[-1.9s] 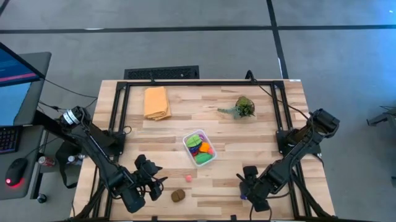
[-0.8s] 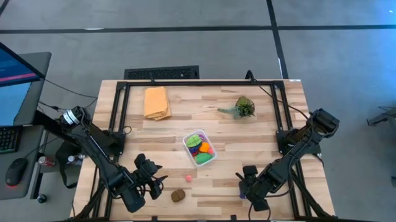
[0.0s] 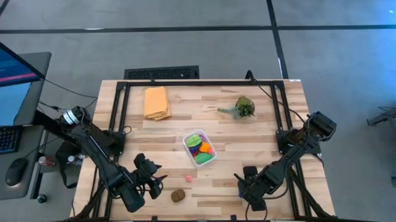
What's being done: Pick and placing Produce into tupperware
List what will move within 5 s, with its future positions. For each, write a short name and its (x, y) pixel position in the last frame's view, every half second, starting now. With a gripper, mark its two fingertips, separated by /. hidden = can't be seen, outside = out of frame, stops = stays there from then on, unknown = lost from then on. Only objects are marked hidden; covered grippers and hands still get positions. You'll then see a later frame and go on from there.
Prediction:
purple toy grapes: (244, 194) (244, 194) (241, 189) (230, 171) (217, 158) (209, 150) (207, 150) stops
robot's right gripper: (249, 198)/(246, 186) (249, 198)/(246, 186) (244, 194)/(243, 182) (232, 176)/(233, 165) (215, 164)/(218, 153) (210, 154)/(213, 144) (205, 151)/(208, 142) (203, 154)/(207, 145) stops

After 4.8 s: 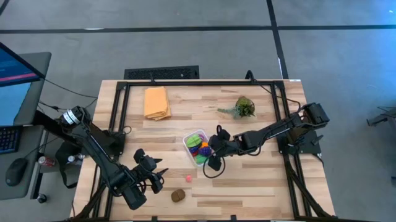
robot's left gripper: (162, 160)/(168, 168) (162, 160)/(168, 168) (164, 158)/(169, 167) (172, 161)/(175, 170) (176, 168)/(177, 177) (178, 182)/(178, 192) (175, 189)/(177, 200) (177, 191)/(179, 202) (178, 194)/(177, 206) (180, 190)/(178, 203) (182, 193)/(183, 205)
robot's right gripper: (205, 156)/(209, 145) (208, 151)/(213, 140) (222, 161)/(225, 148) (236, 175)/(239, 162) (246, 181)/(250, 168) (254, 183)/(258, 171) (255, 179)/(260, 166) (254, 178)/(259, 165) (254, 177)/(259, 164) stops

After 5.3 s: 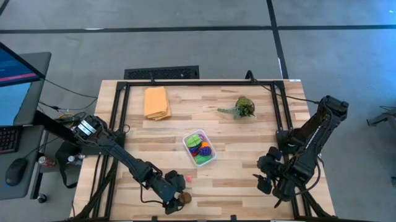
brown toy kiwi: (184, 199) (188, 205) (190, 201) (191, 201) (191, 201) (191, 201) (191, 200) (191, 199) (194, 196) hidden hidden
robot's left gripper: (183, 193)/(184, 205) (185, 197)/(186, 210) (185, 196)/(185, 209) (187, 193)/(185, 207) (191, 194)/(186, 208) (196, 193)/(190, 207) (195, 193)/(191, 207) (195, 195)/(191, 205) (197, 194)/(193, 205) (201, 179)/(198, 190) (201, 154)/(200, 164)

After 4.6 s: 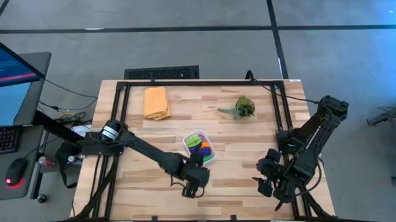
robot's left gripper: (201, 173)/(199, 184) (202, 150)/(201, 160) (202, 138)/(202, 148) (201, 139)/(202, 149) (201, 141)/(202, 151) (202, 140)/(203, 152) (203, 130)/(205, 142) (204, 131)/(205, 144) (197, 142)/(200, 156) (183, 149)/(188, 162) (170, 163)/(177, 175)
robot's right gripper: (253, 178)/(257, 164) (251, 177)/(256, 164) (250, 178)/(255, 164) (250, 178)/(255, 164) (250, 178)/(254, 165) (250, 178)/(255, 164) (250, 178)/(254, 164) (250, 177)/(254, 163) (248, 175)/(252, 161) (241, 173)/(245, 159) (231, 171)/(234, 157)

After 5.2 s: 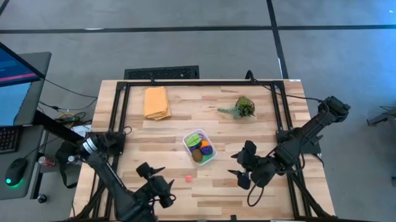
small pink toy fruit: (189, 178) (189, 178) (189, 178) (189, 178) (189, 178) (189, 178) (189, 177) (191, 171) (193, 161) (196, 151) (198, 145)
robot's left gripper: (165, 167)/(173, 178) (175, 185)/(182, 198) (173, 179)/(180, 190) (180, 178)/(185, 189) (184, 175)/(188, 186) (188, 172)/(191, 182) (190, 173)/(192, 178) (193, 172)/(194, 176) (194, 158)/(195, 162) (198, 147)/(199, 152) (200, 142)/(201, 147)
robot's right gripper: (228, 170)/(232, 156) (224, 166)/(227, 152) (223, 166)/(225, 152) (224, 169)/(225, 155) (224, 169)/(226, 155) (224, 167)/(227, 154) (227, 166)/(229, 153) (228, 166)/(230, 153) (229, 168)/(231, 154) (231, 171)/(234, 157) (236, 175)/(240, 162)

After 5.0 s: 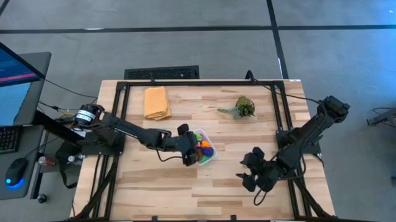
robot's left gripper: (200, 142)/(201, 147) (201, 139)/(203, 146) (204, 134)/(207, 141) (193, 112)/(195, 122) (163, 107)/(166, 116) (157, 123)/(155, 133) (144, 127)/(141, 137) (142, 132)/(139, 141) (139, 130)/(137, 140) (142, 126)/(140, 135) (144, 126)/(141, 136)
robot's right gripper: (236, 175)/(240, 162) (236, 175)/(240, 163) (235, 172)/(239, 160) (232, 165)/(237, 153) (231, 159)/(231, 143) (240, 139)/(239, 123) (240, 142)/(237, 127) (243, 143)/(238, 129) (248, 141)/(242, 127) (243, 134)/(238, 122) (250, 128)/(243, 115)

